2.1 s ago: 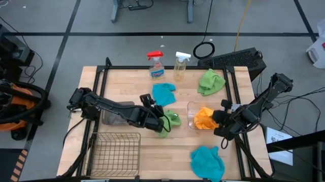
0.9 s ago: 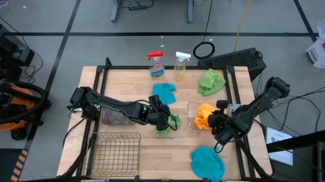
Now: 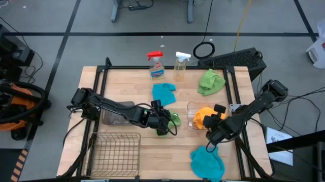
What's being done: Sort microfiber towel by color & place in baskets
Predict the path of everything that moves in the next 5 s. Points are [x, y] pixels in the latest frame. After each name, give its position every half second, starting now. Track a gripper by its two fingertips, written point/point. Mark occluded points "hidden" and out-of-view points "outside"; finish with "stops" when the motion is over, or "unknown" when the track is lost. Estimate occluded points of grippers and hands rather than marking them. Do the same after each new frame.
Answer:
robot's left gripper: [167, 111]/[169, 119] [167, 115]/[168, 124] [167, 117]/[168, 126] [167, 117]/[168, 125] [167, 117]/[168, 126] [169, 119]/[171, 128] [169, 126]/[170, 135] stops
robot's right gripper: [208, 119]/[209, 118] [213, 129]/[216, 121] [213, 126]/[213, 124] [210, 121]/[210, 121] [206, 117]/[206, 117] [206, 117]/[206, 117] [205, 119]/[205, 119] [206, 117]/[206, 117] [211, 122]/[211, 122] [215, 122]/[215, 122] [213, 118]/[214, 117]

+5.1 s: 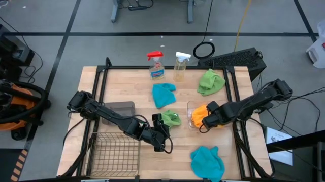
robot's right gripper: [213, 116]/[215, 115] [216, 120]/[221, 115] [217, 126]/[217, 126] [217, 124]/[217, 124] [218, 123]/[218, 123] [207, 116]/[207, 116] [207, 121]/[207, 121] [204, 122]/[204, 122] [201, 118]/[201, 118] [199, 125]/[199, 125] [200, 126]/[200, 126]

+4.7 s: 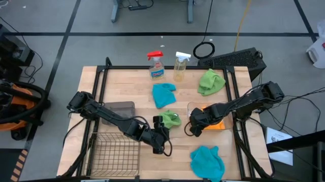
green microfiber towel: [169, 120] [169, 120] [169, 120] [169, 120] [170, 119] [170, 119] [170, 119] [169, 120] [158, 115] [144, 113] [129, 111]
robot's left gripper: [169, 130]/[169, 139] [169, 130]/[169, 139] [170, 124]/[171, 133] [165, 123]/[167, 131] [162, 122]/[166, 132] [161, 119]/[165, 129] [164, 122]/[166, 129] [164, 125]/[164, 126] [153, 118]/[153, 119] [131, 111]/[131, 112] [120, 111]/[121, 112]
robot's right gripper: [198, 125]/[198, 125] [199, 125]/[199, 125] [200, 117]/[200, 117] [194, 116]/[194, 116] [189, 123]/[189, 123] [185, 131]/[185, 131] [184, 134]/[184, 134] stops

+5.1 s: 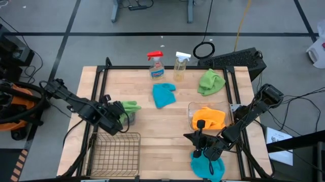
robot's left gripper: [120, 111]/[120, 112] [120, 116]/[121, 117] [118, 117]/[119, 118] [117, 114]/[117, 116] [117, 115]/[117, 116] [116, 111]/[116, 114] [116, 107]/[116, 114] [114, 112]/[115, 119] [115, 122]/[115, 125] [114, 122]/[114, 124] [111, 122]/[114, 126]

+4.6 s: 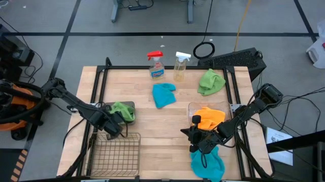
robot's left gripper: [113, 122]/[114, 124] [111, 122]/[115, 127] [111, 123]/[115, 128] [113, 124]/[114, 126] [111, 120]/[111, 121] [113, 114]/[113, 114] [118, 116]/[118, 116] [116, 112]/[117, 115] [120, 108]/[120, 109] [123, 111]/[123, 111] [123, 112]/[123, 112]

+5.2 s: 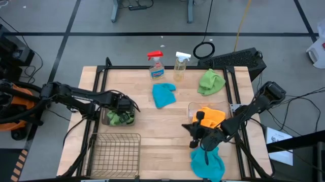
green microfiber towel: [211, 83] [211, 83] [211, 83] [211, 83] [211, 83] [211, 83] [210, 83] [210, 81] [209, 78] [207, 76] [196, 82]
robot's left gripper: [122, 109]/[122, 110] [131, 104]/[132, 105] [144, 108]/[145, 109] [153, 115]/[154, 116] [159, 116]/[159, 118] [158, 116]/[159, 118] [159, 118]/[159, 120] [158, 118]/[159, 120] [158, 118]/[159, 120] [158, 118]/[159, 120] [162, 118]/[162, 119]
robot's right gripper: [182, 125]/[182, 125] [198, 94]/[198, 94] [206, 82]/[206, 82] [208, 79]/[210, 77] [208, 77]/[214, 72] [209, 78]/[215, 71] [208, 82]/[215, 76] [209, 82]/[211, 80] [211, 80]/[211, 80] [210, 75]/[210, 75] [205, 79]/[205, 79]

